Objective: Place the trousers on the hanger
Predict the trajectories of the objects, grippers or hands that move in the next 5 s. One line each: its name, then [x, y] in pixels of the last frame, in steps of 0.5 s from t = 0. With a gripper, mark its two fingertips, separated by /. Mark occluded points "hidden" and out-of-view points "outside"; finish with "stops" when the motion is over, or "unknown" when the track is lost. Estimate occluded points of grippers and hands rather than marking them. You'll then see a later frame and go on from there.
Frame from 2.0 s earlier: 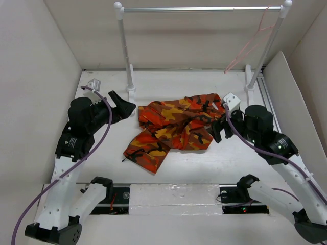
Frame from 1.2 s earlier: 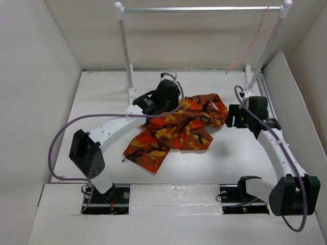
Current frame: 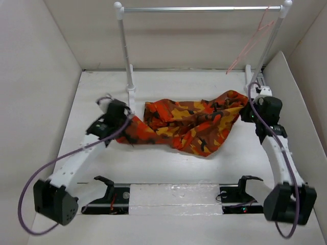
orange camouflage trousers: [187, 124] [183, 128] [181, 131] [178, 132] [176, 140] [172, 139] [173, 133] [183, 125] [183, 126] [182, 126] [179, 127]
robot's left gripper: [127, 121]/[128, 120] [79, 95]/[80, 94] [82, 121]/[84, 118] [141, 106]/[153, 101] [179, 126]/[187, 124] [169, 128]/[170, 128] [170, 122]/[171, 121] [157, 125]/[171, 122] [163, 134]/[177, 134] [159, 147]/[175, 149] [158, 150]/[159, 150]
robot's right gripper: [241, 111]/[241, 111] [254, 124]/[254, 124] [242, 125]/[259, 124] [216, 145]/[216, 145] [215, 129]/[227, 126] [220, 141]/[229, 141] [232, 105]/[232, 105] [249, 100]/[261, 102] [244, 114]/[257, 115] [237, 124]/[250, 125] [243, 120]/[243, 120]

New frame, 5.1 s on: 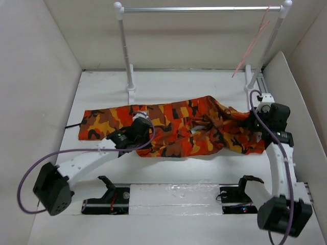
robot's left gripper: [149, 143]/[150, 143] [139, 143]/[140, 143] [126, 135]/[146, 129] [104, 128]/[115, 116] [111, 118]/[112, 117] [124, 103]/[132, 99] [157, 151]/[168, 150] [162, 157]/[175, 154] [165, 140]/[166, 140] [109, 124]/[110, 123] [86, 114]/[100, 102]
robot's right gripper: [245, 121]/[245, 121] [265, 96]/[274, 98] [215, 101]/[215, 101] [166, 157]/[171, 146] [152, 159]/[152, 157] [193, 125]/[193, 125] [233, 132]/[233, 132] [231, 132]/[231, 132] [230, 135]/[230, 135] [197, 155]/[200, 150] [233, 118]/[242, 116]

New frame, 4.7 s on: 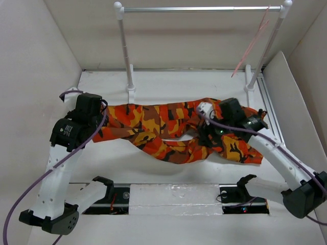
orange camouflage trousers: [178, 130] [177, 131] [177, 131] [181, 127] [185, 125] [187, 125] [188, 122] stops
robot's left gripper: [91, 122]/[99, 117] [102, 108]/[116, 99] [121, 116]/[134, 109] [120, 119]/[133, 112] [103, 119]/[115, 109] [95, 117]/[108, 105] [99, 103]/[100, 103] [87, 97]/[89, 95] [109, 123]/[117, 116] [118, 148]/[120, 145] [120, 159]/[125, 149]
robot's right gripper: [199, 143]/[205, 133] [252, 117]/[263, 119] [261, 114]/[272, 119] [263, 111]/[263, 111] [271, 83]/[279, 86] [231, 94]/[242, 94] [217, 124]/[227, 121] [216, 126]/[226, 122] [190, 134]/[190, 134] [176, 140]/[176, 140] [181, 134]/[181, 134]

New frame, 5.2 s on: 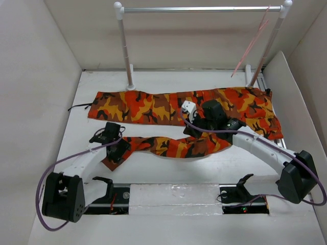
orange camouflage trousers: [188, 119] [188, 119] [188, 119] [188, 119] [188, 119] [188, 118] [186, 115] [183, 116] [183, 116] [184, 115] [183, 110]
robot's left gripper: [124, 158]/[130, 150] [124, 149]/[125, 148] [127, 151]/[135, 149] [129, 157]/[136, 157] [125, 153]/[131, 152] [127, 144]/[129, 144] [92, 113]/[93, 112] [96, 102]/[97, 100] [113, 142]/[122, 134] [123, 134]/[125, 133] [117, 110]/[118, 109]
robot's right gripper: [183, 132]/[183, 132] [190, 127]/[190, 127] [187, 132]/[187, 132] [190, 128]/[191, 128] [191, 129]/[191, 129] [192, 131]/[193, 131] [201, 137]/[202, 136] [233, 130]/[244, 130] [259, 138]/[269, 146] [264, 140]/[264, 140] [283, 104]/[283, 104]

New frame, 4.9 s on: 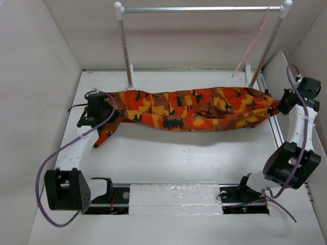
orange camouflage trousers: [183, 110] [184, 114] [186, 124] [186, 124] [186, 125] [185, 134] [186, 136] [186, 136] [186, 136] [190, 135] [190, 135]
robot's left gripper: [119, 113]/[120, 112] [112, 118]/[113, 117] [110, 131]/[121, 125] [118, 124]/[127, 119] [136, 131]/[147, 129] [116, 118]/[128, 112] [102, 74]/[107, 70] [99, 69]/[103, 65] [104, 80]/[109, 77] [97, 82]/[105, 78] [100, 115]/[110, 110]
robot's right gripper: [282, 110]/[282, 110] [285, 111]/[285, 111] [275, 129]/[290, 131] [234, 125]/[234, 125] [194, 151]/[194, 151] [188, 169]/[190, 167] [136, 146]/[136, 144] [107, 162]/[110, 150] [111, 157]/[111, 157] [119, 126]/[119, 125] [138, 113]/[142, 108]

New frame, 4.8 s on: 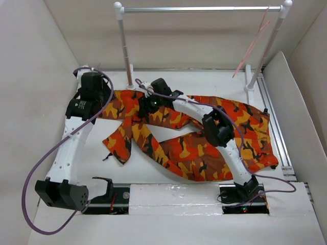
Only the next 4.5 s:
orange camouflage trousers: [190, 135] [190, 135] [190, 135] [188, 134] [186, 134] [186, 134] [186, 134] [186, 134] [182, 135] [181, 136]
robot's left gripper: [100, 99]/[110, 94] [90, 88]/[98, 82] [101, 85]/[108, 80] [108, 90]/[114, 86] [92, 101]/[101, 93] [98, 143]/[103, 133] [87, 160]/[89, 148] [86, 154]/[88, 147] [68, 144]/[68, 143] [60, 136]/[60, 135]
robot's right gripper: [138, 117]/[144, 113] [120, 154]/[120, 152] [119, 163]/[122, 154] [110, 159]/[115, 149] [119, 145]/[122, 137] [170, 143]/[170, 142] [195, 141]/[200, 136] [199, 143]/[203, 138] [212, 141]/[221, 135] [218, 142]/[225, 139]

